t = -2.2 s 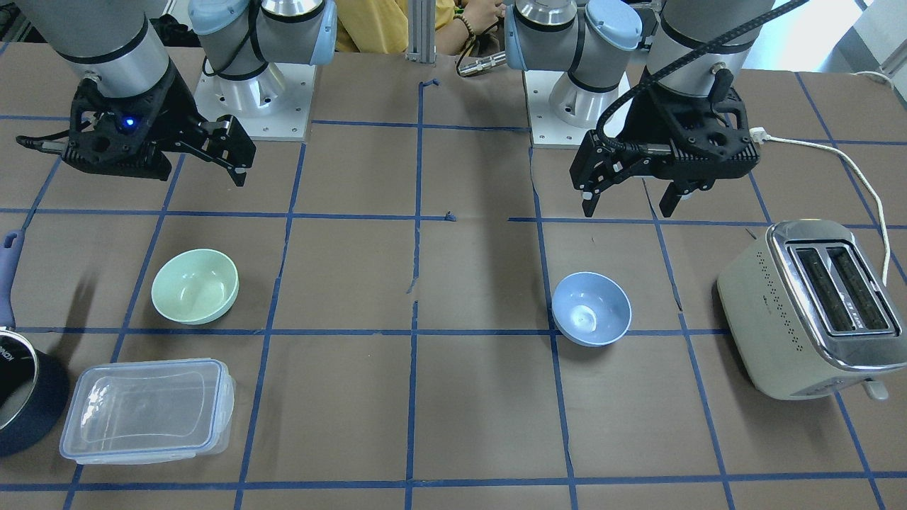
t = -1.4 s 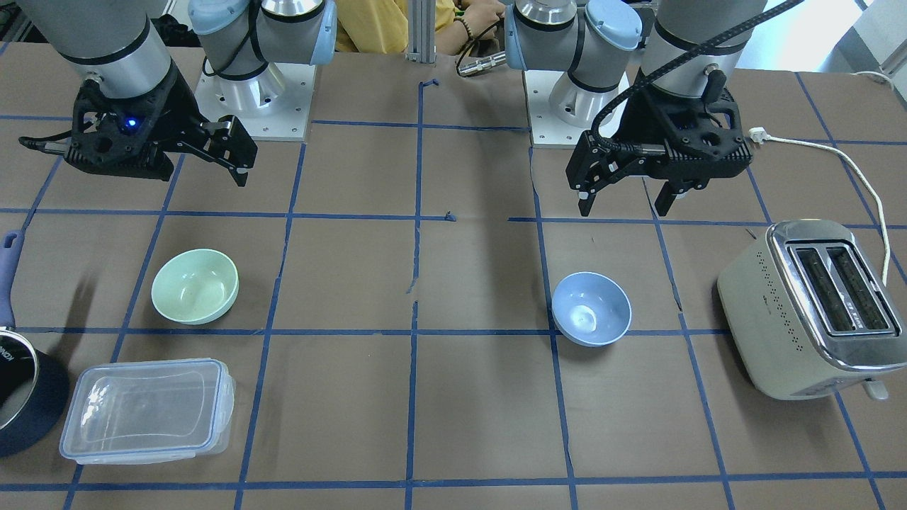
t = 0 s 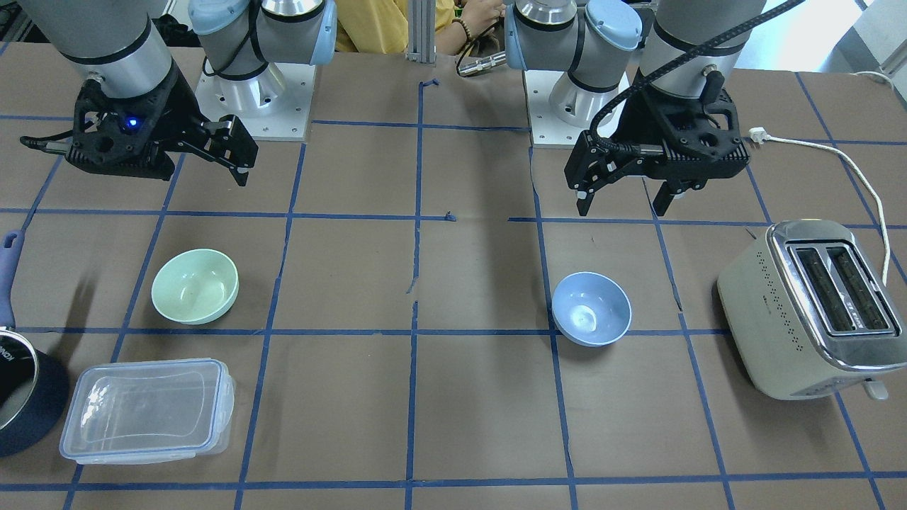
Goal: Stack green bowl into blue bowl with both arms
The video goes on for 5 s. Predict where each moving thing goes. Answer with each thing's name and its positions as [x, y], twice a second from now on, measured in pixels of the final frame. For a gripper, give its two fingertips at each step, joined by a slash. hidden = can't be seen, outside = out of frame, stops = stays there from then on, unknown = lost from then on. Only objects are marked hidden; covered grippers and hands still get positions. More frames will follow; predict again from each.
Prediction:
blue bowl: [591, 309] [591, 309] [591, 309] [591, 309] [591, 309] [591, 309] [578, 306] [523, 295] [468, 284] [440, 282] [425, 282]
robot's left gripper: [656, 206]/[586, 209] [656, 204]/[586, 207] [655, 205]/[586, 208] [666, 218]/[599, 220] [691, 256]/[635, 257] [659, 281]/[613, 282] [630, 301]/[609, 301] [596, 294]/[594, 293] [510, 280]/[508, 280] [469, 272]/[466, 272] [460, 275]/[457, 276]
robot's right gripper: [243, 181]/[174, 176] [243, 181]/[174, 176] [244, 182]/[174, 176] [244, 181]/[174, 176] [244, 181]/[175, 176] [244, 183]/[175, 177] [241, 199]/[173, 192] [234, 240]/[167, 232] [222, 273]/[159, 268] [230, 311]/[171, 310] [242, 316]/[186, 316]

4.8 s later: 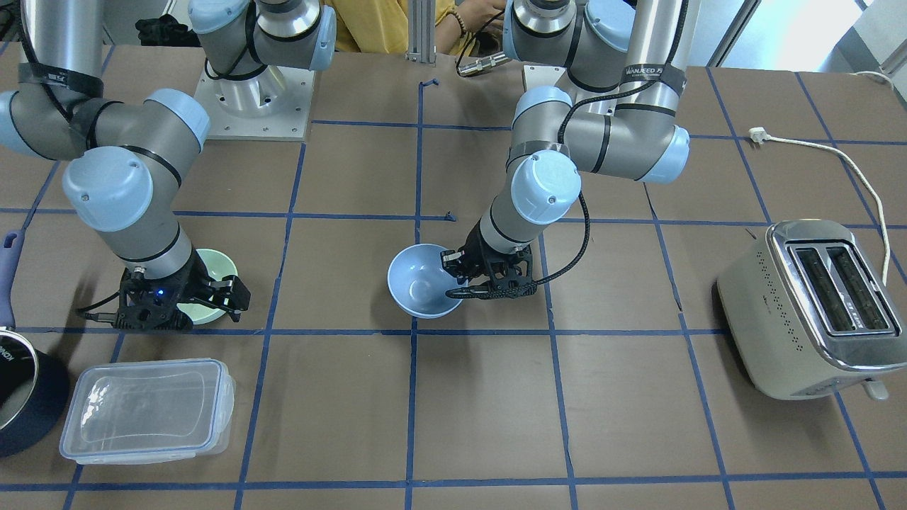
green bowl: [194, 286] [194, 286] [194, 286] [184, 292] [165, 308] [219, 306] [312, 294] [368, 281] [392, 277] [404, 280] [417, 282]
robot's left gripper: [464, 274]/[461, 274] [456, 276]/[454, 276] [460, 277]/[433, 281] [546, 276]/[495, 275] [642, 225]/[575, 221] [653, 209]/[584, 206] stops
robot's right gripper: [235, 317]/[178, 316] [247, 314]/[193, 313] [245, 312]/[198, 311] [224, 312]/[219, 312] [212, 313]/[209, 313] [246, 311]/[243, 311] [361, 303]/[359, 302] [428, 292]/[425, 291] [450, 284]/[448, 283] [455, 282]/[452, 281] [468, 291]/[432, 277]

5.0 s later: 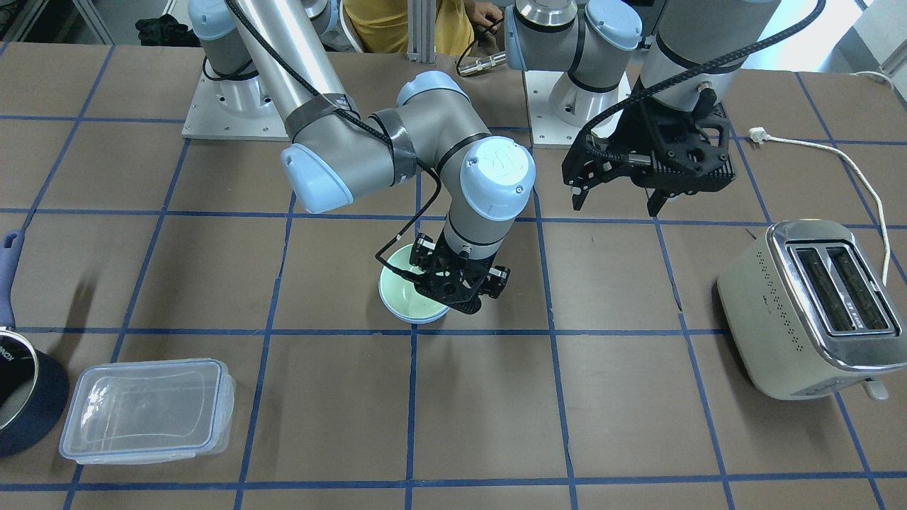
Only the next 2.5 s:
robot's right gripper: [468, 294]/[428, 277] [406, 313]/[348, 293] [303, 265]/[235, 255] [242, 206]/[173, 199] [233, 190]/[164, 183] [232, 186]/[162, 179]

